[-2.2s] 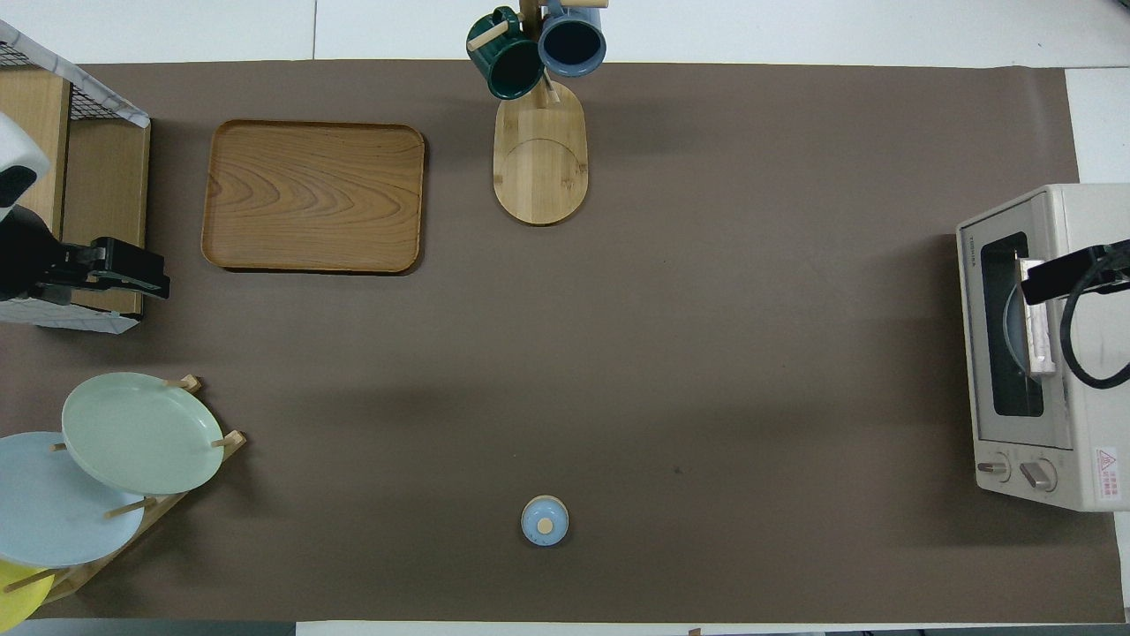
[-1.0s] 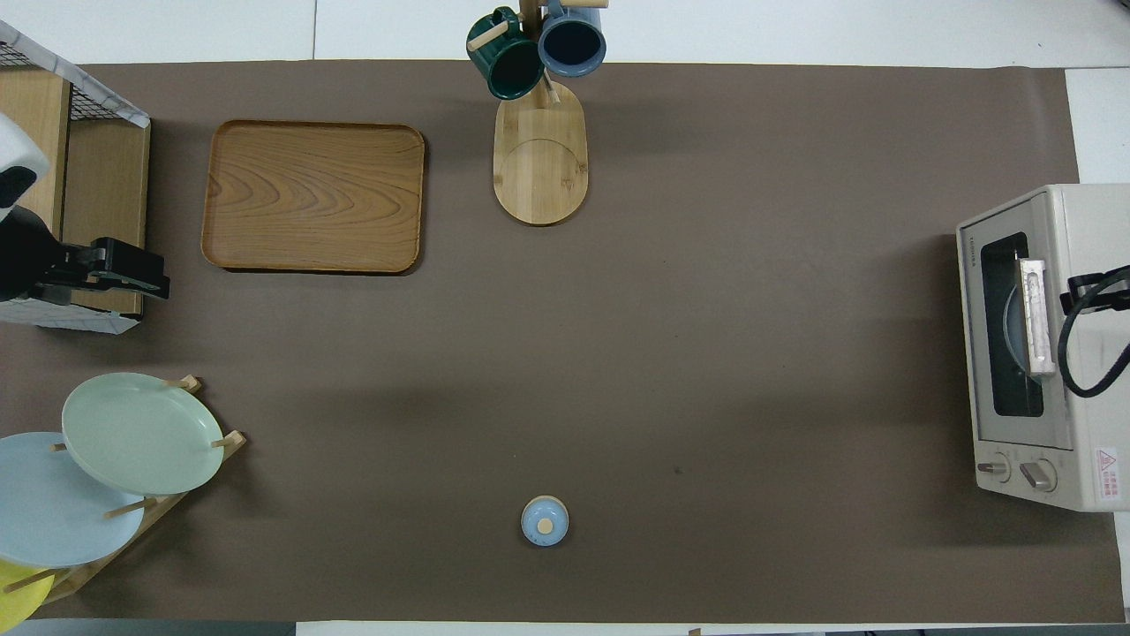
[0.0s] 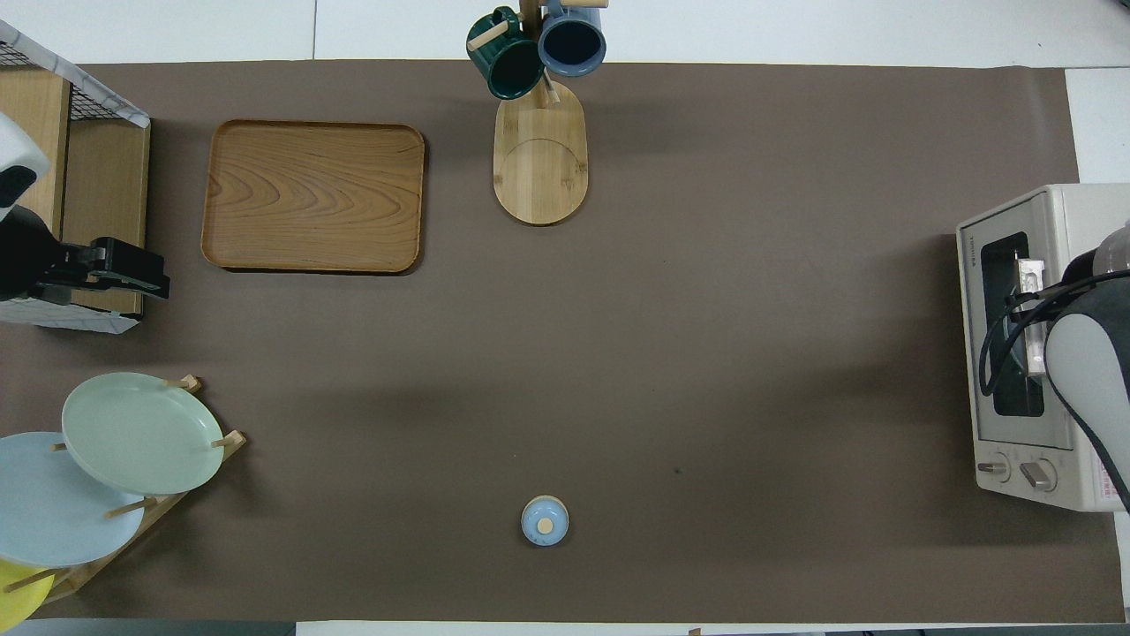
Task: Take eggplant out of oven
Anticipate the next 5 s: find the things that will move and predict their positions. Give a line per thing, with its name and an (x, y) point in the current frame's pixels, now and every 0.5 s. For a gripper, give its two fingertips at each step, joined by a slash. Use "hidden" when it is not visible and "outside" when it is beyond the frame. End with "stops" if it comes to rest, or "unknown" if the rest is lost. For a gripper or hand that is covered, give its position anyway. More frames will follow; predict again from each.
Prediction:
toaster oven door: (1019, 322) (996, 323) (952, 327) (916, 332) stops
light blue plate: (1063, 327) hidden hidden hidden hidden hidden (995, 317) hidden (729, 325) (647, 330) (561, 336)
dark purple eggplant: hidden hidden hidden hidden hidden hidden hidden hidden (734, 322) (655, 328) (572, 334)
robot's right gripper: (1029, 314)/(1028, 314) (993, 314)/(993, 314) (886, 315)/(885, 315) (844, 318)/(843, 318) (847, 305)/(840, 306) (940, 324)/(910, 326) (947, 333)/(923, 335) (844, 342)/(842, 343) (692, 350)/(690, 350) (517, 345)/(515, 345) (504, 333)/(493, 334)

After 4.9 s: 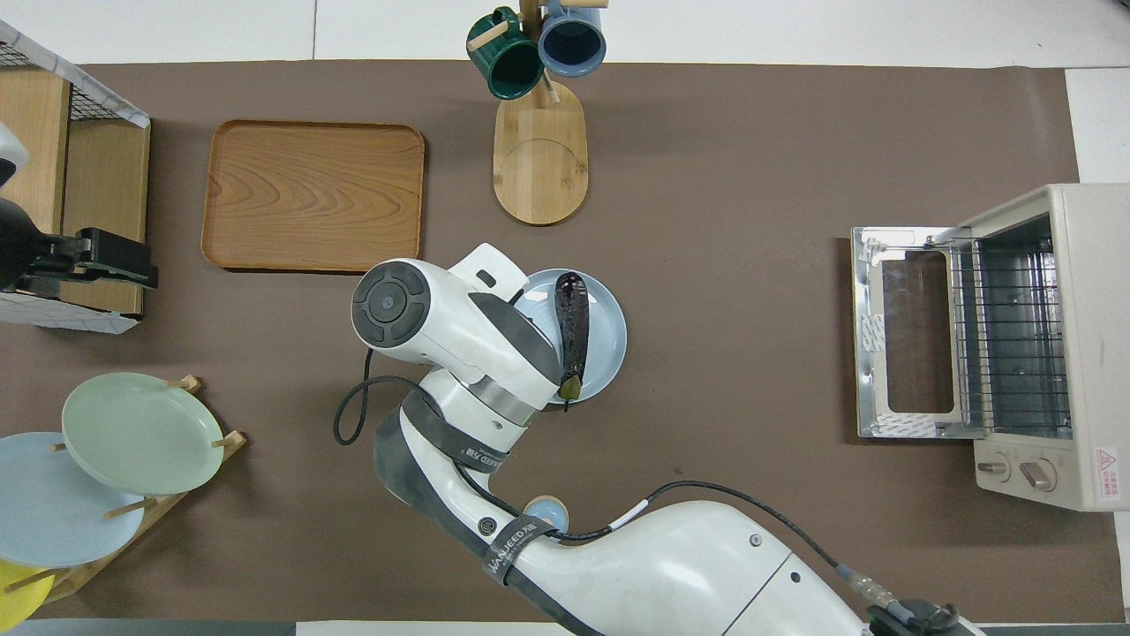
toaster oven door: (915, 332) (915, 332) (915, 332) (915, 332) (915, 332) (918, 331) (942, 328) (1019, 322) stops
dark purple eggplant: (572, 334) hidden (586, 336) (586, 336) (586, 336) (586, 336) (578, 331) (507, 290) (326, 202) (306, 180) (311, 179)
robot's left gripper: (145, 274)/(52, 283) (160, 269)/(67, 275) (341, 272)/(262, 265) (551, 301)/(485, 288) (605, 330)/(545, 314) (609, 343)/(551, 326) (593, 339)/(567, 332) (519, 286)/(498, 284) (335, 205)/(315, 208) (311, 175)/(293, 178) (321, 172)/(272, 176)
robot's right gripper: (501, 336)/(497, 337) (602, 279)/(575, 282) (757, 284)/(757, 284) (826, 318)/(825, 318) (841, 324)/(840, 324) (847, 328)/(847, 328) (911, 320)/(910, 320) (1026, 316)/(1025, 316) (1072, 299)/(1065, 301) (1102, 274)/(1032, 289) (1108, 287)/(1009, 306)

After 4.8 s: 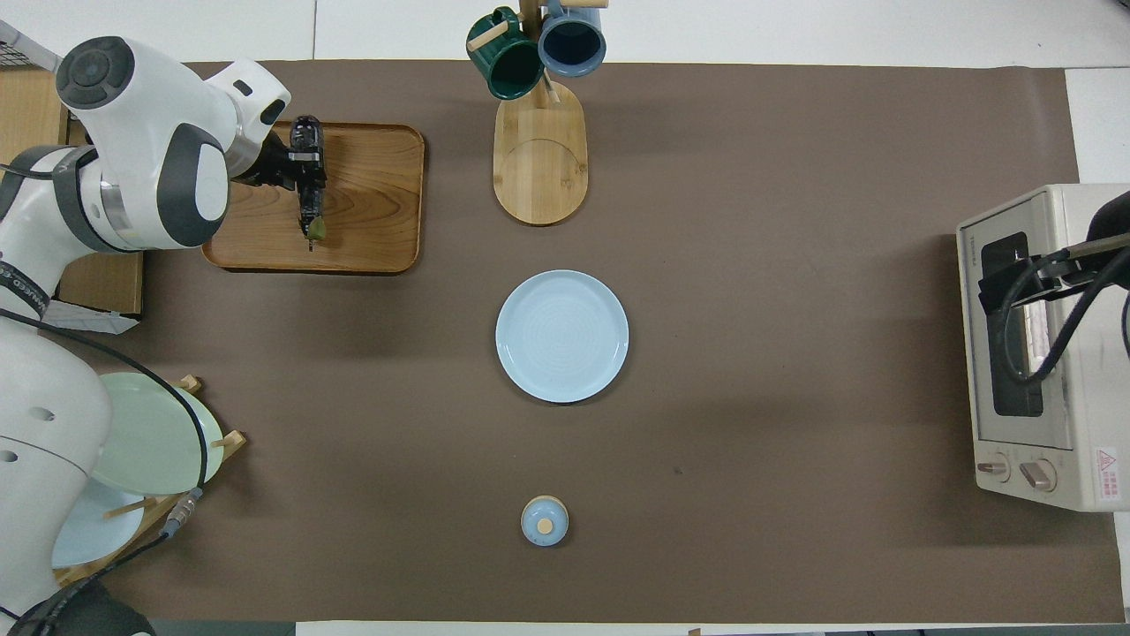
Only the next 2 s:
robot's left gripper: (317, 176)/(289, 179) (287, 157)/(222, 165) (181, 203)/(97, 217) (171, 280)/(80, 295) (177, 307)/(82, 318)
robot's right gripper: (1092, 280)/(994, 302) (1116, 290)/(1018, 308) outside/(1040, 299) stops

